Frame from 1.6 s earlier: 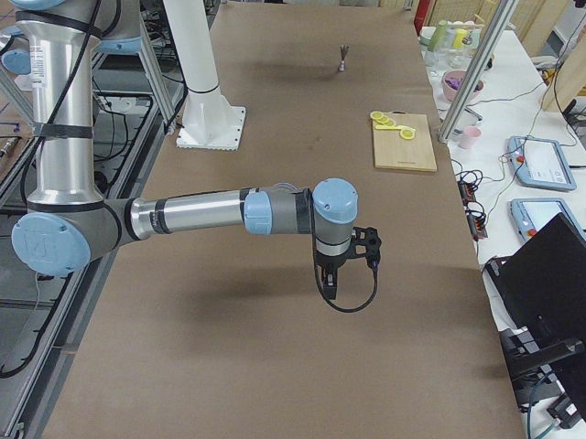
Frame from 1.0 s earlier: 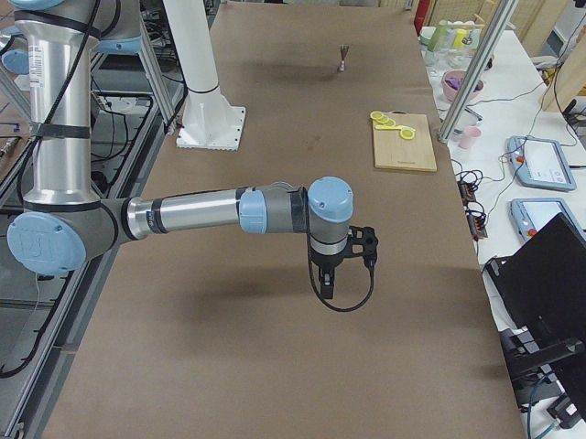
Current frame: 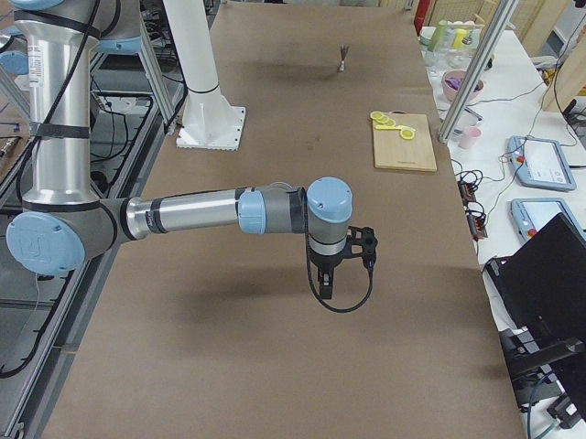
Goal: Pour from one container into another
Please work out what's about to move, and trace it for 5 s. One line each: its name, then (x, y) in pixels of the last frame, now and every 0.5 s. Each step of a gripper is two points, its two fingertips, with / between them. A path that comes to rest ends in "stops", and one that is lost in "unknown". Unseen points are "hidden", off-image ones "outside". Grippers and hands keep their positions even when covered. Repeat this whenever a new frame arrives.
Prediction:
robot's right gripper: (325, 262)/(325, 294) (326, 260)/(326, 293) (328, 256)/(329, 288) (328, 254)/(330, 286) (326, 250)/(331, 282) (322, 245)/(333, 276) (326, 233)/(340, 261) (334, 214)/(350, 240) (334, 202)/(352, 226) (334, 205)/(353, 227) (333, 217)/(351, 240)

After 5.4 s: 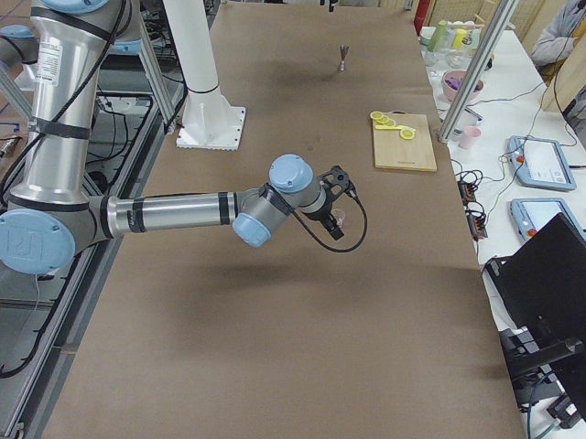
robot's left gripper: (322, 7)/(330, 13) (320, 20)/(327, 28) (320, 26)/(325, 34) (317, 31)/(321, 38) (320, 36)/(321, 45) (324, 34)/(325, 44) (332, 25)/(334, 37) (330, 31)/(334, 42) (326, 45)/(330, 53) (325, 47)/(329, 57) (325, 51)/(329, 61)
robot's right gripper: (321, 209)/(337, 233) (309, 203)/(323, 227) (313, 211)/(329, 233) (315, 212)/(334, 231) (322, 208)/(342, 226) (327, 214)/(349, 230) (320, 217)/(342, 233) (323, 221)/(346, 233) (326, 217)/(349, 227) (323, 213)/(345, 223) (321, 215)/(343, 225)

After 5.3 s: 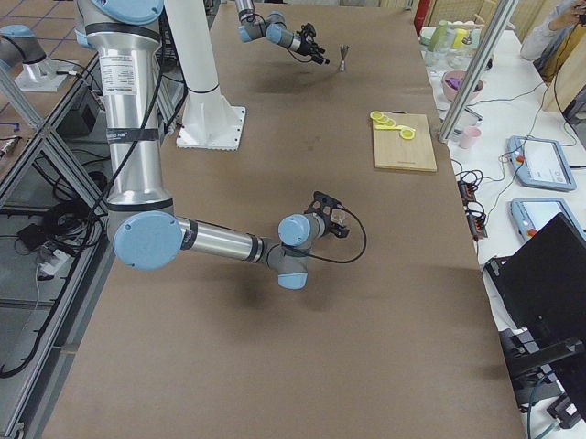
robot's left gripper: (325, 52)/(329, 62) (325, 54)/(329, 64) (328, 55)/(333, 65) (333, 53)/(339, 62) (336, 54)/(341, 63) (339, 53)/(344, 63) stops

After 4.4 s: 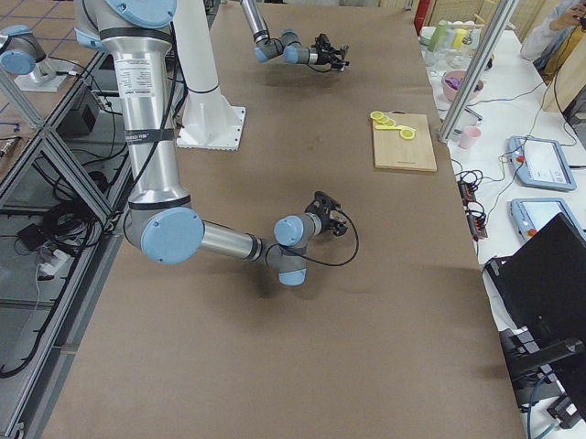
small clear glass cup: (336, 219) (336, 219) (336, 219) (336, 219) (336, 219) (336, 219) (337, 219) (339, 219) (346, 211) (354, 200) (360, 195)
robot's right gripper: (327, 211)/(345, 223) (324, 211)/(342, 223) (323, 213)/(341, 225) (324, 214)/(342, 226) (326, 216)/(344, 228) (329, 215)/(345, 225) (333, 215)/(344, 222) (335, 213)/(345, 220) (338, 206)/(349, 213) (347, 194)/(359, 200) (354, 184)/(366, 191)

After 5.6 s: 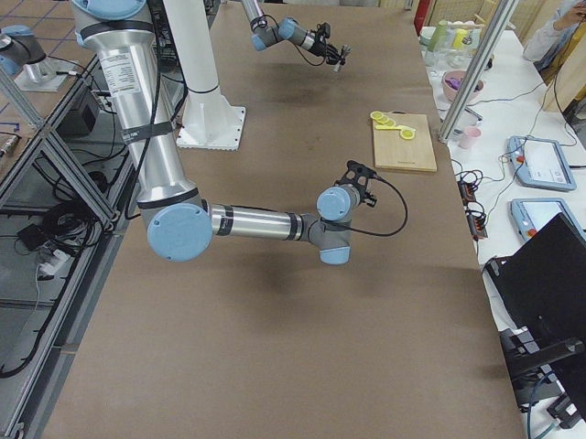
small clear glass cup: (363, 194) hidden hidden hidden hidden hidden hidden (358, 134) (356, 131) (352, 126) (348, 118)
metal jigger: (342, 59) (350, 61) (359, 64) (364, 68) (363, 72) (363, 77) (356, 83) (348, 89) hidden hidden hidden
robot's left gripper: (345, 60)/(345, 63) (360, 56)/(359, 60) (367, 65)/(365, 68) (371, 68)/(369, 72) (372, 72)/(370, 75) (368, 78)/(367, 81) (361, 94)/(358, 96) (353, 100)/(350, 102) (348, 102)/(344, 104) stops
robot's right gripper: (356, 187)/(368, 193) (358, 185)/(370, 191) (357, 173)/(370, 179) (351, 165)/(364, 169) (352, 156)/(365, 160) (355, 149)/(369, 152) (355, 134)/(369, 137) (355, 131)/(369, 132) (349, 133)/(363, 133) (345, 130)/(359, 129) (342, 117)/(355, 115)

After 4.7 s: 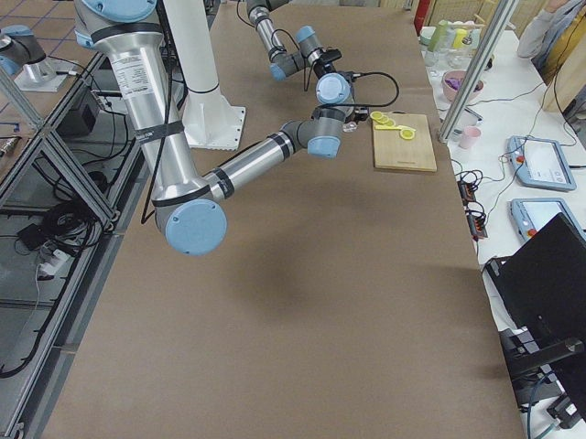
small clear glass cup: (350, 123) (347, 114) (345, 109) (344, 106) (344, 102) (345, 99) (346, 97) (346, 95) (344, 93) stops
robot's right gripper: (343, 124)/(357, 122) (342, 113)/(355, 112) (338, 110)/(351, 108) (338, 108)/(351, 106) (339, 106)/(352, 104) (340, 102)/(353, 101) (340, 101)/(353, 100) (341, 100)/(353, 99) (339, 98)/(352, 96) stops

